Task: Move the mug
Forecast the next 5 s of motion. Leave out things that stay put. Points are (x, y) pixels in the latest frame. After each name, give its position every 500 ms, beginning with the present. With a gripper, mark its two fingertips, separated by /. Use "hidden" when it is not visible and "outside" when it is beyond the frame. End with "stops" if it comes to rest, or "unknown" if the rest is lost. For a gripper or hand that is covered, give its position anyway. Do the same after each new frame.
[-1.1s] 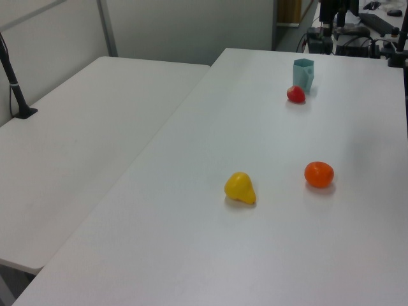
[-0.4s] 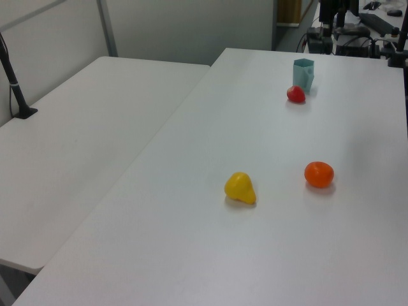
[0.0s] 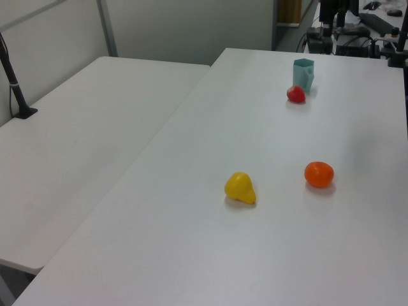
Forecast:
black robot gripper: (327, 36)/(340, 26) (329, 34)/(343, 25) (334, 30)/(350, 21) (333, 30)/(352, 22) (324, 33)/(348, 28) (310, 59)/(334, 54) (303, 69)/(325, 64) (300, 79)/(319, 73) (300, 83)/(315, 79) (303, 84)/(312, 82) (305, 84)/(312, 82)

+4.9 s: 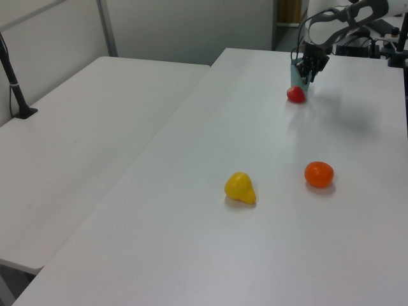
teal hexagonal mug: (300, 76) (299, 73) (297, 51) (284, 58) (283, 88) (283, 117) (283, 119) (286, 121) stops
black robot gripper: (305, 84)/(312, 82) (305, 81)/(312, 79) (302, 62)/(309, 60) (293, 68)/(299, 65) (295, 94)/(301, 91) (298, 123)/(304, 119) (297, 126)/(303, 122) (295, 127)/(306, 117) (309, 90)/(324, 78) (324, 45)/(341, 35) (328, 44)/(343, 33)

